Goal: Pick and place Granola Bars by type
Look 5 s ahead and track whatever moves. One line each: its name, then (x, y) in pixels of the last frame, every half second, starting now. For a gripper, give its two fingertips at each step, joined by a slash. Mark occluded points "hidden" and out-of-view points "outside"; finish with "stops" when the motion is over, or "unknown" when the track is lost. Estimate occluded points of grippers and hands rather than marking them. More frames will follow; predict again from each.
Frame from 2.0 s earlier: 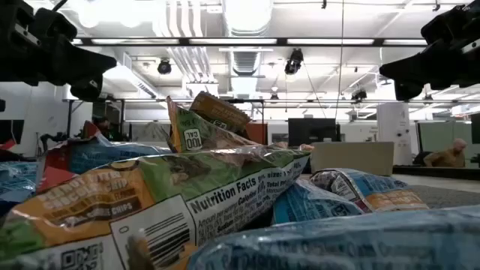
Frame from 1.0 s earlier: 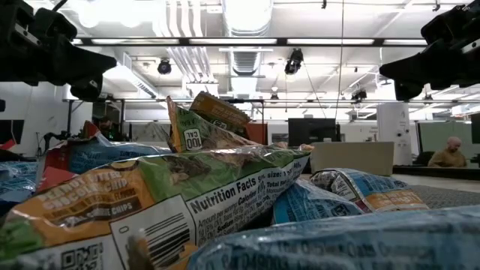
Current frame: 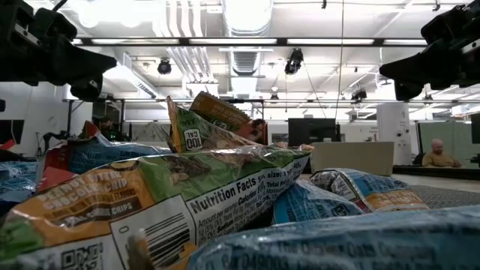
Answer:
robot's left gripper: (115, 77)/(115, 77) (115, 77)/(115, 77) (118, 71)/(118, 71) (119, 47)/(119, 47) (117, 18)/(117, 18) outside outside outside outside outside outside
robot's right gripper: (381, 71)/(380, 71) (381, 70)/(380, 71) (381, 70)/(380, 71) (380, 45)/(379, 46) (379, 27)/(378, 27) outside/(378, 0) outside outside outside outside outside

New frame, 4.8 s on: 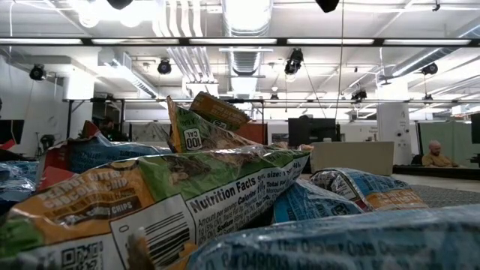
robot's right gripper: outside outside outside outside outside outside/(258, 1) (251, 48)/(252, 54) (249, 47)/(251, 62) (253, 56)/(255, 68) (255, 81)/(257, 91) (254, 108)/(256, 119)

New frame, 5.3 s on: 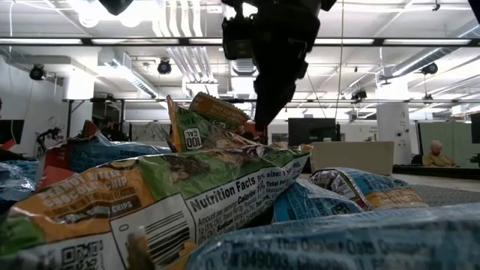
robot's right gripper: (258, 124)/(258, 132) (263, 149)/(261, 153) (265, 153)/(263, 156) (275, 167)/(272, 169) (270, 166)/(267, 169) (271, 171)/(268, 174) (278, 182)/(274, 183) stops

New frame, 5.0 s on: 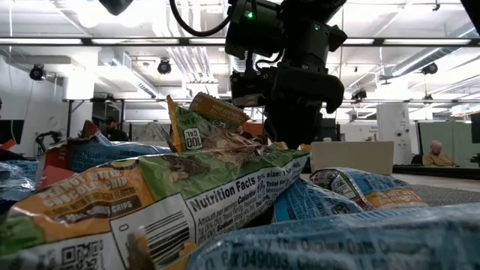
green granola bar: hidden hidden hidden (194, 64) (199, 48) (203, 39) (206, 35) (209, 32) (200, 45) (190, 64) (177, 84)
robot's right gripper: (277, 185)/(276, 186) (257, 154)/(257, 156) (235, 117)/(236, 119) (208, 61)/(210, 65) (210, 42)/(212, 46) (216, 51)/(218, 54) (215, 45)/(217, 48) (214, 38)/(216, 41) (206, 52)/(208, 55) (194, 71)/(196, 73) (176, 91)/(178, 93)

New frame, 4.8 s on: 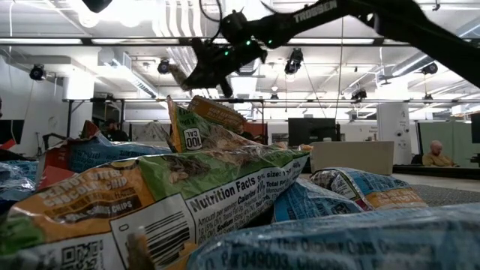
green granola bar: (180, 77) (173, 93) (173, 101) (173, 106) (170, 102) (167, 100) (166, 103) (165, 109) (164, 116) hidden hidden
robot's right gripper: (184, 85)/(186, 87) (177, 100)/(179, 102) (179, 109)/(181, 111) (177, 111)/(179, 113) (173, 109)/(175, 111) (171, 108)/(173, 110) (170, 116)/(172, 118) (168, 122)/(170, 124) (168, 122)/(170, 124) (168, 121)/(172, 125) (168, 116)/(168, 117)

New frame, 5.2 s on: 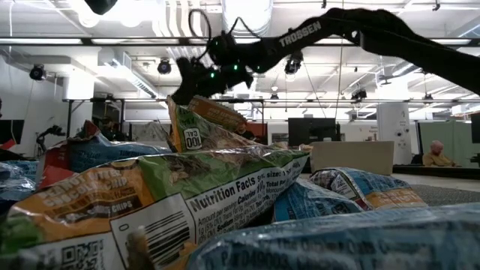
robot's right gripper: (166, 98)/(166, 98) (180, 43)/(180, 43) outside outside outside outside outside outside outside stops

